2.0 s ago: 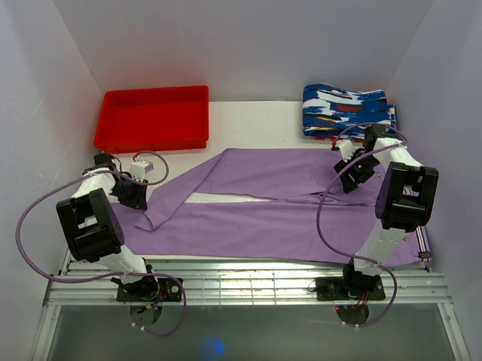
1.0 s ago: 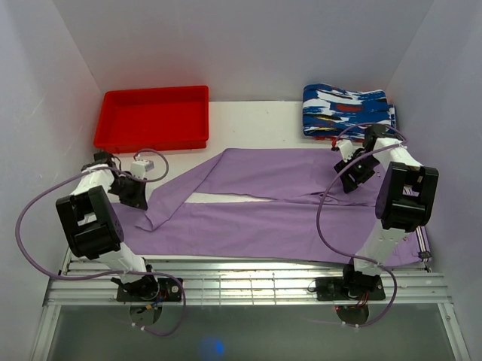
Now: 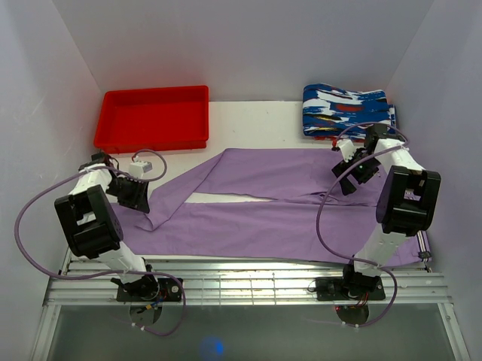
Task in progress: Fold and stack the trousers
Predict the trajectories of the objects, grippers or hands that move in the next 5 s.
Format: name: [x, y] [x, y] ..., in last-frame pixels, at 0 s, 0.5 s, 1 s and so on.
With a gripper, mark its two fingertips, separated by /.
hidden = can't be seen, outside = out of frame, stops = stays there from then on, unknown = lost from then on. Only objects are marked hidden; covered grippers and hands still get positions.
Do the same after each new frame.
purple trousers: [271, 208] [271, 208] [271, 207] [269, 206] [265, 205] [266, 205] [266, 205] [266, 205] [266, 203] [265, 196] [264, 189]
robot's left gripper: [143, 209]/[149, 211] [143, 210]/[150, 212] [144, 205]/[144, 205] [125, 170]/[125, 170] [119, 159]/[119, 159] [118, 168]/[118, 168] [119, 172]/[119, 172] [115, 170]/[115, 170] [109, 160]/[109, 160] [89, 154]/[89, 154] [73, 105]/[73, 105]
robot's right gripper: [344, 194]/[359, 181] [345, 194]/[360, 180] [345, 194]/[360, 181] [345, 194]/[359, 181] [347, 201]/[359, 190] [382, 154]/[397, 141] [381, 160]/[390, 145] [384, 169]/[388, 153] [386, 158]/[386, 158] [408, 136]/[408, 136] [398, 137]/[398, 137]

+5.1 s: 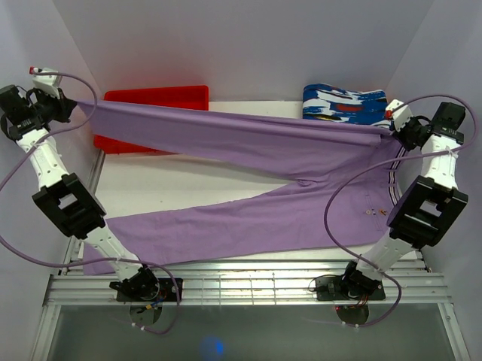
purple trousers: [264, 187] [265, 203] [258, 215] [254, 212] [258, 216] [262, 221] [264, 221] [264, 221] [265, 220] [264, 192] [264, 192]
robot's left gripper: [73, 103]/[73, 103] [68, 152]/[68, 152] [87, 212]/[87, 212] [70, 158]/[70, 158] [73, 220]/[73, 220] [87, 250]/[88, 250] [80, 260]/[92, 264] [109, 208]/[120, 215] [118, 207]/[125, 208] [125, 176]/[135, 179] [114, 167]/[123, 178]
robot's right gripper: [397, 136]/[397, 136] [410, 154]/[410, 154] [398, 206]/[398, 206] [403, 185]/[403, 185] [397, 212]/[397, 212] [397, 226]/[399, 223] [410, 215]/[419, 200] [373, 203]/[378, 193] [376, 216]/[380, 209] [378, 197]/[383, 190] [371, 196]/[373, 186]

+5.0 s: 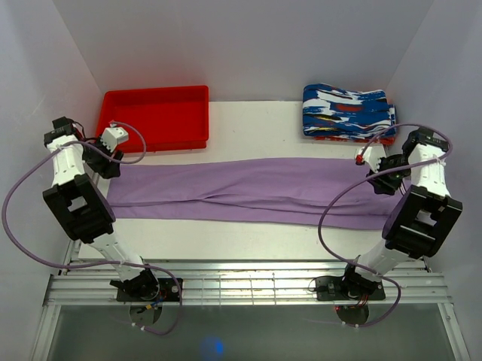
purple trousers: [264, 192] [264, 192] [264, 192] [264, 192] [264, 192] [264, 192] [264, 192] [264, 192] [263, 192] [259, 187] [257, 181]
robot's left gripper: [111, 164]/[121, 174] [124, 181]/[129, 193] [126, 183]/[130, 195] [124, 195]/[126, 208] [115, 195]/[115, 206] [108, 195]/[108, 195] [103, 187]/[103, 187] [104, 190]/[104, 190] [102, 179]/[102, 179] [101, 145]/[101, 145] [99, 131]/[99, 131]
robot's right gripper: [375, 193]/[378, 183] [357, 212]/[357, 202] [358, 200]/[358, 189] [352, 207]/[352, 204] [355, 204]/[355, 204] [360, 191]/[360, 191] [354, 205]/[357, 184] [344, 211]/[345, 193] [352, 182]/[352, 182] [353, 158]/[353, 158] [359, 148]/[359, 148]

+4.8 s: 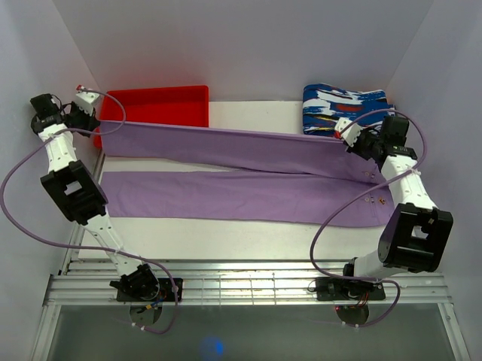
purple trousers: [257, 180] [256, 183] [251, 186] [248, 187] [252, 191] [256, 196] [257, 198] [258, 202] [260, 205] stops
robot's left gripper: [97, 124]/[97, 124] [92, 140]/[92, 140] [92, 138]/[92, 138] [85, 132]/[85, 132] [93, 198]/[93, 198] [92, 213]/[92, 213] [76, 188]/[76, 188] [83, 231]/[83, 231] [60, 192]/[75, 212] [111, 190]/[121, 201] [117, 204]/[126, 204]
robot's right gripper: [355, 143]/[355, 143] [356, 157]/[356, 157] [356, 149]/[356, 149] [361, 149]/[361, 149] [351, 191]/[351, 191] [349, 204]/[349, 204] [345, 203]/[345, 203] [352, 220]/[353, 207] [372, 193]/[379, 167] [376, 214]/[380, 197] [374, 220]/[381, 213]

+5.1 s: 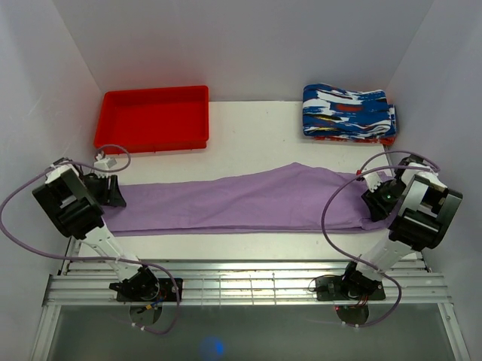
robot's left gripper: [117, 204]/[126, 204] [101, 191]/[119, 188] [95, 203]/[113, 199] [134, 194]/[147, 198] [183, 186]/[191, 204] [259, 207]/[257, 227] [266, 225]/[265, 229] [266, 228]/[266, 228] [263, 219]/[262, 239] [149, 146]/[170, 152] [108, 204]/[121, 197]
robot's right gripper: [374, 220]/[381, 213] [382, 220]/[393, 212] [356, 182]/[370, 170] [304, 159]/[313, 149] [298, 169]/[304, 160] [299, 170]/[299, 170] [300, 169]/[300, 169] [301, 153]/[301, 153] [300, 152]/[309, 141] [302, 141]/[316, 127] [298, 178]/[310, 169]

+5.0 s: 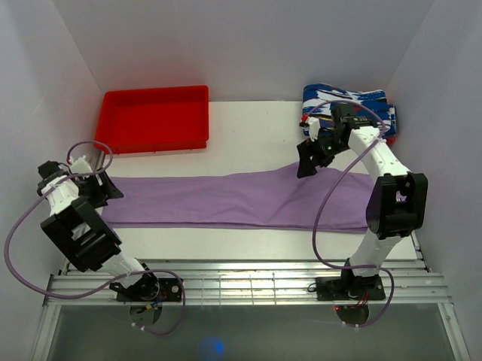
purple trousers: [266, 199] [266, 199] [266, 199] [266, 199] [266, 199] [249, 195] [266, 195] [274, 195] [279, 195] [284, 195] [286, 196]
robot's left gripper: [109, 202]/[123, 194] [105, 210]/[118, 205] [98, 209]/[111, 206] [110, 202]/[113, 201] [112, 196]/[112, 196] [90, 179]/[90, 179] [153, 174]/[153, 174] [200, 175]/[200, 175] [229, 179]/[229, 179] [245, 191]/[245, 191] [246, 189]/[246, 189]
robot's right gripper: [297, 176]/[310, 166] [299, 180]/[311, 171] [300, 183]/[312, 173] [300, 184]/[312, 174] [301, 186]/[313, 175] [305, 188]/[317, 177] [314, 191]/[327, 182] [323, 199]/[337, 191] [323, 205]/[336, 199] stops

